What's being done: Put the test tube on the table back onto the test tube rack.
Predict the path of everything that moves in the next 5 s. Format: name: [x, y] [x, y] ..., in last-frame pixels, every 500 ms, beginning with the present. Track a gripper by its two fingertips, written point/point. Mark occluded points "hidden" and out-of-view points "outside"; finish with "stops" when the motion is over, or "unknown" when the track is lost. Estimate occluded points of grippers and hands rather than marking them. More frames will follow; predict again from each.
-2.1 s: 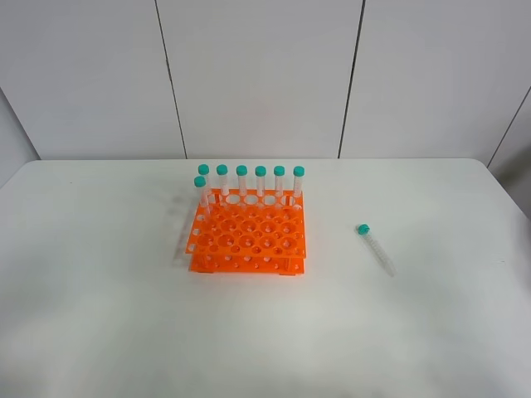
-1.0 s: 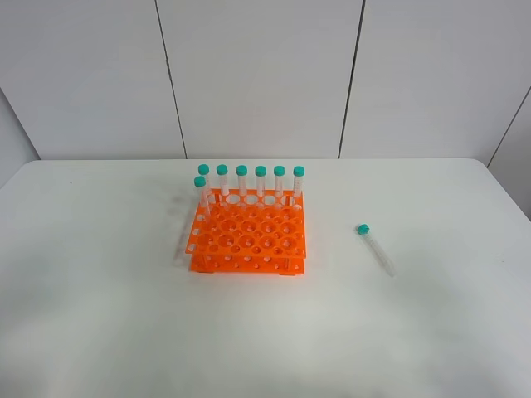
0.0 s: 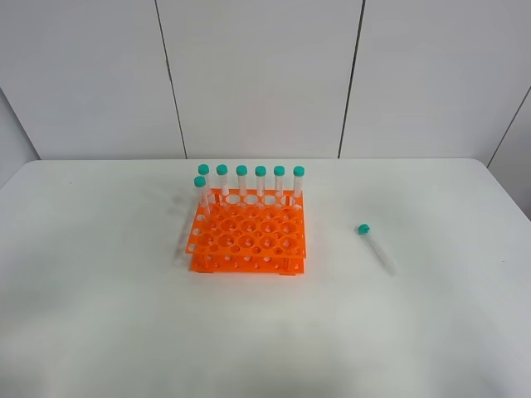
right gripper: outside [449, 116]/[474, 120] [406, 187]/[425, 188] [371, 224]/[396, 218] [373, 239]/[401, 230] [383, 254]/[410, 247] [381, 265]/[408, 259] [376, 266]/[402, 261] [374, 266]/[400, 261] [373, 269]/[396, 264] [381, 268]/[392, 265]

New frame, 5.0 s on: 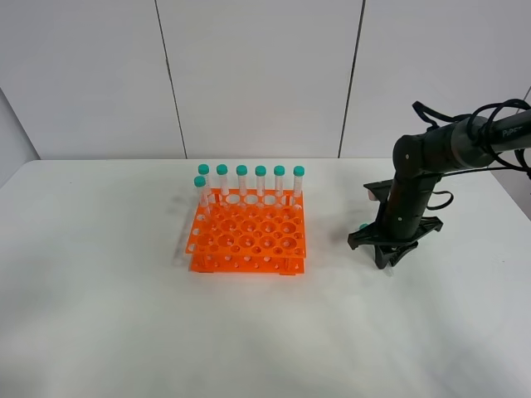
clear test tube with teal cap: [377, 249] [378, 231] [378, 208] [372, 170] [347, 137] [261, 118] [231, 118] [246, 142] [246, 171] [245, 192] [244, 192]
right gripper: [381, 268]/[392, 265] [382, 250]/[393, 247] [381, 229]/[393, 225] [375, 193]/[386, 189] [350, 162]/[360, 158] [263, 147]/[273, 141] [231, 146]/[243, 138] [243, 167]/[258, 158] [242, 195]/[257, 185] [241, 215]/[256, 205] [240, 215]/[255, 205]

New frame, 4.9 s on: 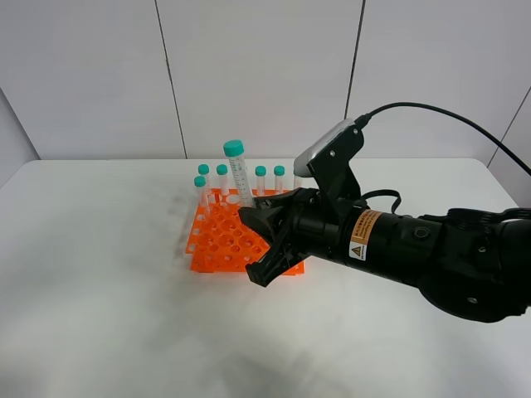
left gripper: outside outside outside [48, 167]/[23, 153] [99, 163]/[73, 142] [166, 150]/[135, 132] [196, 150]/[166, 132] [220, 154]/[192, 137] [231, 154]/[204, 137] [248, 160]/[221, 142] [250, 158]/[228, 144]

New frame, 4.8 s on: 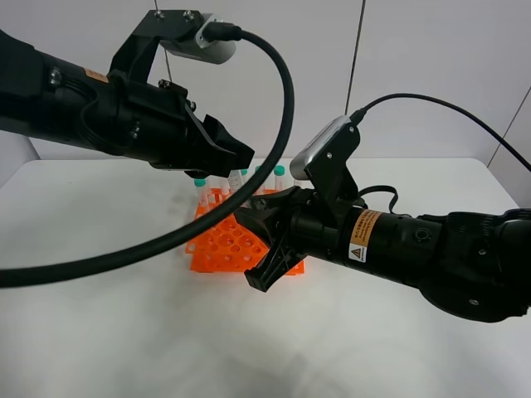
clear test tube with teal cap: [239, 190] [240, 190] [236, 188] [232, 186] [227, 183] stops
left gripper: [251, 158]/[226, 141] [248, 158]/[232, 149] [249, 157]/[234, 149] [248, 155]/[234, 148] [247, 151]/[231, 145] [246, 145]/[231, 140] stops
right gripper: [235, 214]/[250, 203] [235, 214]/[250, 202] [231, 218]/[246, 203] [228, 222]/[243, 205] [225, 226]/[241, 208] [242, 240]/[257, 223] [298, 221]/[313, 209] [360, 209]/[366, 191] [399, 207]/[414, 205] [423, 208]/[440, 210] [445, 211]/[463, 211]

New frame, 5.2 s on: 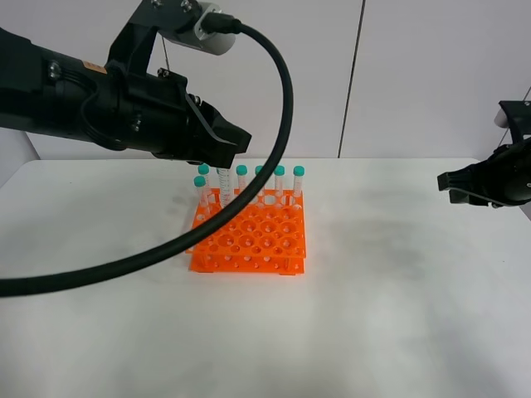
right gripper: [451, 197]/[470, 199] [475, 163]/[500, 169] outside outside outside outside outside outside outside outside outside

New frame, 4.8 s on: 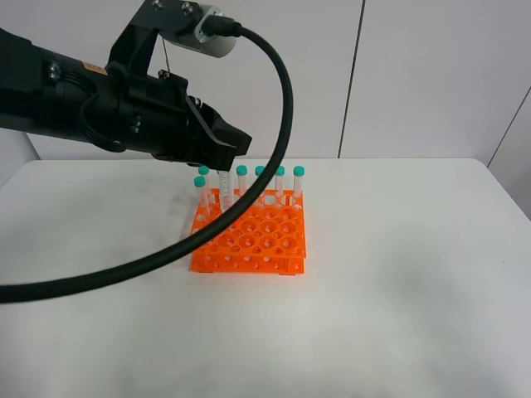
clear test tube with teal cap: [225, 185] [223, 178] [221, 171] [216, 160] [213, 157] [217, 175] [221, 181] [221, 187] [220, 193] [220, 197] [221, 199]
left gripper: [246, 147]/[231, 142] [241, 147]/[231, 140] [236, 147]/[231, 138] [227, 138]/[223, 130] [220, 136]/[217, 128] [226, 153]/[222, 146] [229, 158]/[225, 152] [227, 164]/[224, 157] [227, 170]/[223, 164] [228, 173]/[224, 166] [228, 175]/[225, 168]

